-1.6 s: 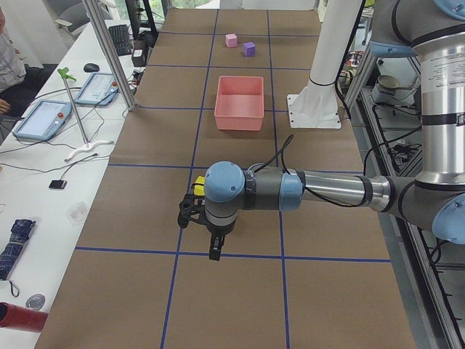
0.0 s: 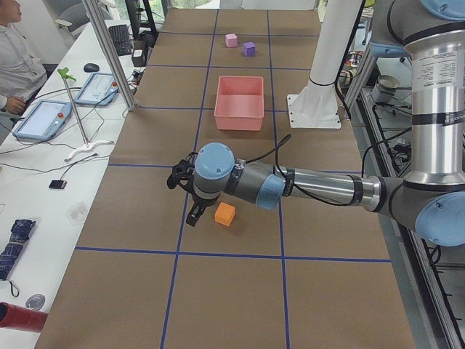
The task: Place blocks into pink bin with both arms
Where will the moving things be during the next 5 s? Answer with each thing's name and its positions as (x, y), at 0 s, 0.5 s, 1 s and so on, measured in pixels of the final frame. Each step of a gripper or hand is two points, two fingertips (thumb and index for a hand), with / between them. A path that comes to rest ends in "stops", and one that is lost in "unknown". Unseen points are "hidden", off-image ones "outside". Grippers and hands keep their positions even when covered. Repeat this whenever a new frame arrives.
orange block: (225, 214) (225, 214) (225, 214) (225, 215) (224, 217) (223, 201) (223, 166) (222, 131) (233, 118) (246, 108) (253, 101)
human hand on the left: (24, 103)/(24, 109) (25, 101)/(26, 107) (26, 100)/(27, 106) (27, 98)/(28, 104) (26, 96)/(28, 103) (27, 95)/(29, 102) (29, 95)/(31, 101) stops
robot's left gripper: (194, 220)/(208, 197) (201, 214)/(213, 193) (210, 219)/(221, 200) (216, 220)/(226, 202) (220, 226)/(229, 209) (222, 216)/(228, 204) (221, 177)/(227, 165) (220, 138)/(224, 126) (234, 105)/(236, 96) (248, 93)/(250, 84) (248, 90)/(250, 78)
robot's right gripper: outside (241, 2)/outside (241, 2)/outside (241, 2)/outside (241, 2)/outside (241, 3)/outside (240, 5)/(238, 0) (238, 14)/(237, 10) (238, 20)/(237, 15) (239, 28)/(238, 23) (244, 40)/(241, 34)

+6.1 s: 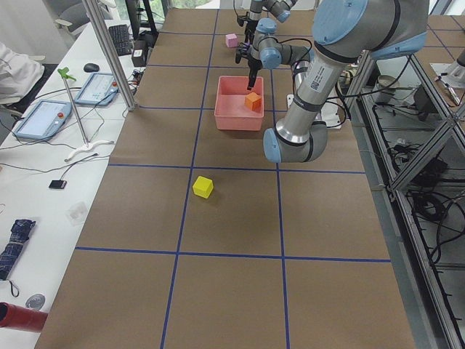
purple block: hidden hidden (248, 47) (242, 49) (237, 56) (235, 72) (235, 85) (235, 98) (235, 103) stops
human hand on the left: (33, 95)/(35, 100) (26, 82)/(28, 87) (19, 69)/(21, 76) (28, 84)/(30, 89) (33, 93)/(36, 98) stops
robot's left gripper: (249, 90)/(251, 78) (249, 90)/(251, 78) (240, 97)/(246, 86) (226, 119)/(236, 109) (219, 138)/(231, 127) (205, 167)/(219, 155) (196, 179)/(211, 167) (196, 188)/(205, 172) (195, 190)/(204, 174) (197, 192)/(206, 177) (199, 193)/(207, 180)
robot's right gripper: (250, 51)/(246, 44) (251, 52)/(247, 46) (249, 51)/(247, 47) (244, 50)/(243, 46) (237, 59)/(239, 55) (235, 75)/(238, 70) (234, 77)/(238, 69) (229, 68)/(233, 60) (229, 59)/(232, 51) (229, 55)/(231, 48) (227, 51)/(229, 43)

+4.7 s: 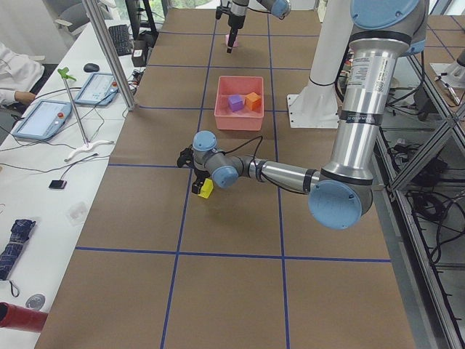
yellow block: (203, 187) (203, 187) (204, 158) (218, 122) (232, 96) (239, 96) (241, 101) (242, 106) (244, 111) stops
human hand on the left: (33, 94)/(36, 98) (33, 94)/(36, 98) (33, 94)/(36, 98) (33, 94)/(36, 98) (33, 94)/(36, 98) (33, 94)/(36, 98) (33, 94)/(36, 98) (33, 94)/(36, 98) (34, 93)/(36, 97) (39, 80)/(43, 84) (53, 66)/(57, 70)
robot's left gripper: (198, 192)/(207, 177) (199, 192)/(206, 181) (200, 169)/(206, 160) (209, 119)/(213, 111) (233, 100)/(235, 92) (236, 100)/(240, 88) (236, 99)/(240, 87) (236, 99)/(241, 87) (236, 100)/(241, 88) (236, 101)/(241, 89) (234, 103)/(241, 92)
robot's right gripper: (229, 54)/(231, 47) (225, 46)/(226, 38) (218, 30)/(217, 23) (219, 22)/(216, 15) (222, 24)/(219, 18) (228, 27)/(224, 21) (227, 33)/(225, 27) (229, 40)/(227, 34) (231, 44)/(229, 37) (233, 45)/(230, 39) (228, 43)/(227, 40)

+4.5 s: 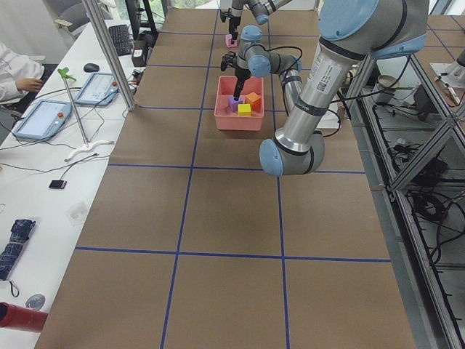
pink block: (231, 40) (228, 39) (226, 43) (227, 57) (232, 73) (236, 87) (236, 90) stops
human hand on the left: (39, 80)/(43, 84) (53, 66)/(58, 70) (64, 56)/(68, 61) (65, 57)/(69, 61) (66, 56)/(70, 61) (62, 56)/(67, 60) (39, 54)/(44, 57) (15, 52)/(22, 55) outside outside outside
robot's left gripper: (236, 101)/(241, 89) (234, 104)/(241, 92) (217, 121)/(228, 110) (201, 140)/(215, 129) (201, 155)/(215, 143) (202, 158)/(215, 146) (202, 166)/(214, 154) (197, 183)/(207, 166) (202, 214)/(211, 193) (207, 247)/(217, 222) (212, 257)/(222, 230)
robot's right gripper: (232, 45)/(230, 40) (228, 43)/(227, 40) (223, 46)/(224, 43) (224, 61)/(227, 58) (231, 77)/(235, 72) (233, 77)/(238, 69) (220, 58)/(224, 50) (214, 33)/(214, 25) (219, 14)/(216, 7) (230, 4)/outside (237, 3)/outside

